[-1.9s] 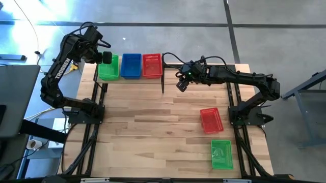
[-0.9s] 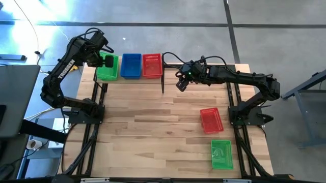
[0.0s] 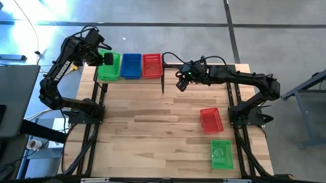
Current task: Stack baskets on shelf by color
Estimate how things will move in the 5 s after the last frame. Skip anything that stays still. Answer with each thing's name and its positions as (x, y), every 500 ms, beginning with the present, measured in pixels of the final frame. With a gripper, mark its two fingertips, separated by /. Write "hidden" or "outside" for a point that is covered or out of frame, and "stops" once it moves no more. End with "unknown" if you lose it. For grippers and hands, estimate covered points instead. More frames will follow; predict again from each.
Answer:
robot's left gripper: (100, 64)/(100, 64) (100, 64)/(100, 64) (101, 68)/(102, 68) (98, 66)/(100, 66) (97, 66)/(100, 66) (95, 64)/(98, 65) (90, 67)/(94, 67) (92, 66)/(95, 66) (94, 67)/(97, 67) (95, 66)/(97, 66) (97, 64)/(99, 64)

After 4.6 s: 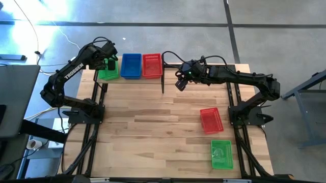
robot's left gripper: (95, 66)/(97, 66) (99, 64)/(101, 64) (102, 70)/(104, 70) (104, 71)/(106, 72) (106, 73)/(108, 73) (105, 73)/(107, 74) (105, 73)/(105, 73) (103, 72)/(103, 72) (100, 69)/(100, 69) stops
robot's right gripper: (177, 76)/(181, 72) (177, 76)/(181, 72) (177, 76)/(181, 72) (177, 76)/(181, 72) (177, 76)/(181, 72) (177, 77)/(181, 72) (177, 77)/(181, 72) (177, 77)/(181, 72) (177, 77)/(181, 72) (177, 76)/(181, 72) (179, 82)/(183, 79)

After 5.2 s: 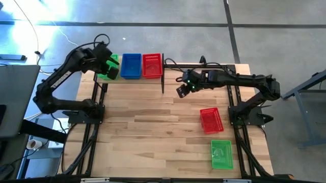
red plastic basket: (211, 120) (211, 120) (211, 120) (211, 120) (211, 120) (211, 120) (211, 120) (208, 120) (199, 115) (188, 101) (177, 81)
robot's left gripper: (106, 69)/(106, 69) (112, 70)/(112, 70) (117, 77)/(117, 77) (121, 79)/(121, 79) (121, 81)/(121, 81) (121, 79)/(122, 81) (123, 79)/(124, 81) stops
robot's right gripper: (181, 89)/(186, 87) (191, 104)/(196, 101) (206, 108)/(212, 105) (216, 113)/(221, 110) (217, 114)/(223, 112) (216, 116)/(222, 115) (216, 120)/(221, 119) (218, 123)/(218, 123) (207, 120)/(207, 120) (195, 106)/(195, 106) (183, 86)/(183, 86)

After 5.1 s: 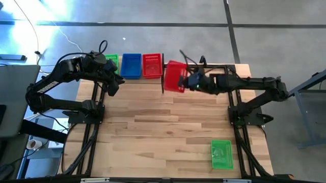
red plastic basket: (175, 77) (179, 50) (168, 51) (156, 52) (152, 58) (152, 60) (153, 62) (154, 62) (154, 62) (153, 63) (152, 65)
robot's right gripper: (182, 82)/(182, 82) (185, 56)/(185, 56) (177, 39)/(177, 39) (163, 53)/(163, 53) (158, 62)/(158, 62) (161, 65)/(161, 65) (162, 66)/(162, 66) (161, 67)/(161, 67) (161, 66)/(161, 66) (160, 65)/(162, 65) (163, 65)/(165, 66)

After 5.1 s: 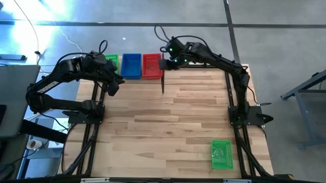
robot's left gripper: (123, 79)/(125, 82) (119, 80)/(121, 83) (120, 86)/(121, 89) (124, 89)/(126, 91) (125, 92)/(127, 95) (126, 99)/(128, 101) (127, 105)/(129, 107) (129, 106)/(130, 108) (129, 106)/(130, 108) (128, 109)/(130, 111) (128, 109)/(130, 111)
robot's right gripper: (164, 68)/(167, 68) (174, 86)/(177, 85) (185, 102)/(187, 100) (195, 115)/(198, 114) (204, 126)/(207, 125) (213, 138)/(216, 137) (222, 146)/(225, 145) (222, 143)/(224, 141) (220, 145)/(221, 140) (221, 143)/(222, 138) (219, 141)/(220, 140)

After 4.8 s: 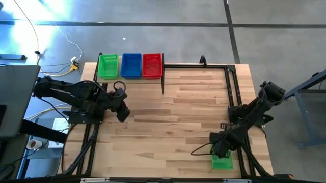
green plastic basket: (222, 155) (216, 153) (197, 145) (183, 126) (177, 112) (172, 115) (168, 118) (163, 118) (159, 118) (156, 118) (154, 117)
robot's left gripper: (128, 109)/(130, 111) (128, 109)/(130, 111) (127, 107)/(131, 111) (129, 103)/(134, 107) (137, 102)/(142, 107) (144, 99)/(147, 104) (143, 99)/(147, 104) (143, 109)/(147, 115) (144, 112)/(148, 117) (144, 112)/(148, 117) (145, 113)/(146, 114)
robot's right gripper: (221, 143)/(221, 139) (217, 140)/(218, 140) (203, 134)/(203, 134) (192, 118)/(192, 118) (187, 104)/(187, 104) (183, 105)/(183, 105) (176, 109)/(176, 109) (169, 109)/(169, 109) (165, 108)/(165, 108) stops

